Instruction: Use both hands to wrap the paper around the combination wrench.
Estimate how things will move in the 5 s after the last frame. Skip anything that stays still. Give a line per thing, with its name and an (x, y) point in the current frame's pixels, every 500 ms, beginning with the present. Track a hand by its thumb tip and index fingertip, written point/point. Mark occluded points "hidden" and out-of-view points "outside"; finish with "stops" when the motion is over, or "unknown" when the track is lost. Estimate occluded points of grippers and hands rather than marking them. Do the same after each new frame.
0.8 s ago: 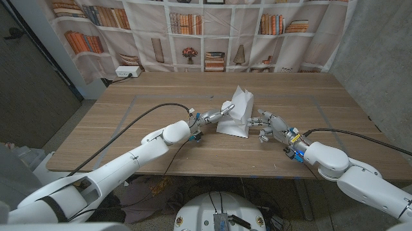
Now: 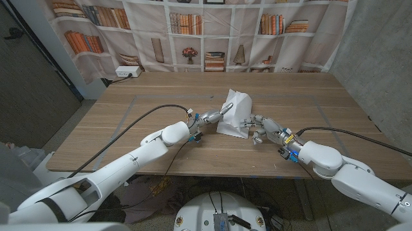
left robot hand: (232, 104)/(227, 112) (232, 102)/(226, 110) (232, 101)/(227, 107) (228, 98)/(228, 104) (225, 95)/(228, 102) (224, 94)/(227, 101) (224, 93)/(229, 101) (229, 93)/(234, 101) (237, 95)/(243, 104) (236, 99)/(241, 108) (230, 103)/(232, 112)

